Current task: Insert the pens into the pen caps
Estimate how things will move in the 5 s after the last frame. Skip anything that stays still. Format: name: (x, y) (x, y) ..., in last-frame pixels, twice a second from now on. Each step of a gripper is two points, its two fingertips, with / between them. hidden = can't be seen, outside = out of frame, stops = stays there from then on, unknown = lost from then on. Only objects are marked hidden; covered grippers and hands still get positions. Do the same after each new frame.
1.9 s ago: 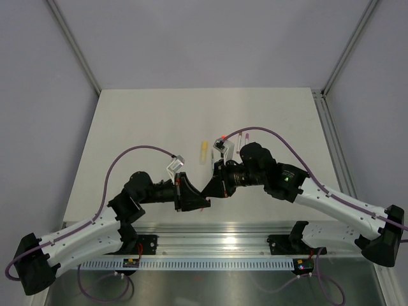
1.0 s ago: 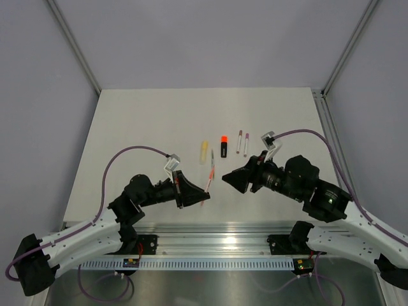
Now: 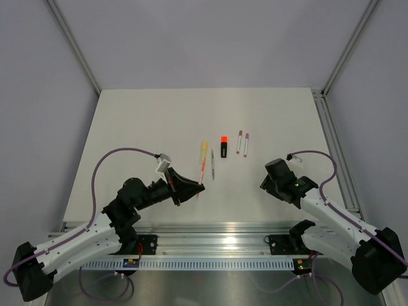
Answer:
thin orange pen: (201, 178) (199, 183) (199, 186) (199, 188) (199, 189) (199, 189) (199, 189) (200, 189) (200, 189) (203, 187) (206, 183)
robot's left gripper: (203, 185)/(204, 186) (202, 190)/(202, 191) (202, 195)/(202, 195) (202, 195)/(202, 196) (203, 196)/(203, 197) (202, 197)/(202, 198) (202, 197)/(203, 198) (203, 197)/(203, 198) (203, 197)/(203, 198) (205, 195)/(205, 196) (207, 191)/(208, 192)
robot's right gripper: (264, 185)/(273, 190) (266, 184)/(274, 190) (266, 185)/(272, 190) (266, 183)/(272, 188) (267, 182)/(273, 187) (267, 184)/(272, 188) (266, 184)/(270, 186) (266, 186)/(269, 187) (267, 185)/(268, 186) (265, 185)/(266, 185) (244, 159)/(244, 159)

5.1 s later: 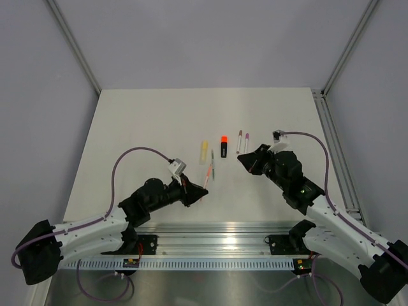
thin orange pen: (206, 183) (205, 180) (203, 177) (203, 178) (203, 178) (203, 178) (203, 180) (203, 185) (208, 196) (211, 198) (211, 186)
clear pen cap: hidden hidden (212, 154) (209, 152) (208, 153) (208, 154) (206, 159) (206, 167) (212, 178) (214, 181) (211, 170)
robot's left gripper: (207, 190)/(207, 190) (206, 186)/(207, 186) (205, 184)/(205, 184) (204, 185)/(204, 185) (204, 185)/(204, 185) (204, 185)/(204, 185) (203, 185)/(203, 186) (204, 191)/(205, 192) (211, 200)/(211, 200) (212, 207)/(212, 207) (215, 189)/(215, 189)
robot's right gripper: (240, 157)/(240, 157) (220, 160)/(220, 160) (213, 155)/(214, 155) (210, 152)/(211, 152) (210, 152)/(210, 152) (208, 153)/(209, 153) (205, 161)/(206, 160) (205, 167)/(206, 167) (214, 177)/(214, 177) (212, 192)/(213, 192) (212, 184)/(217, 184)

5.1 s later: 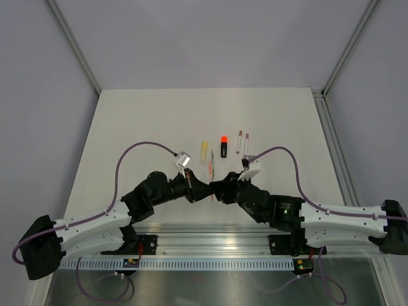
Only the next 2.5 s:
thin orange pen: (211, 182) (208, 178) (218, 171) (227, 163) stops
clear pen cap: (210, 166) (206, 161) (217, 155) (228, 149) stops
robot's left gripper: (215, 188)/(215, 189) (213, 186)/(214, 186) (204, 183)/(212, 190) (184, 184)/(198, 192) (176, 188)/(192, 194) (170, 182)/(186, 187)
robot's right gripper: (211, 183)/(216, 182) (205, 177)/(209, 176) (216, 164)/(216, 164) (231, 161)/(231, 161) (229, 162)/(234, 162) (224, 147)/(243, 149)

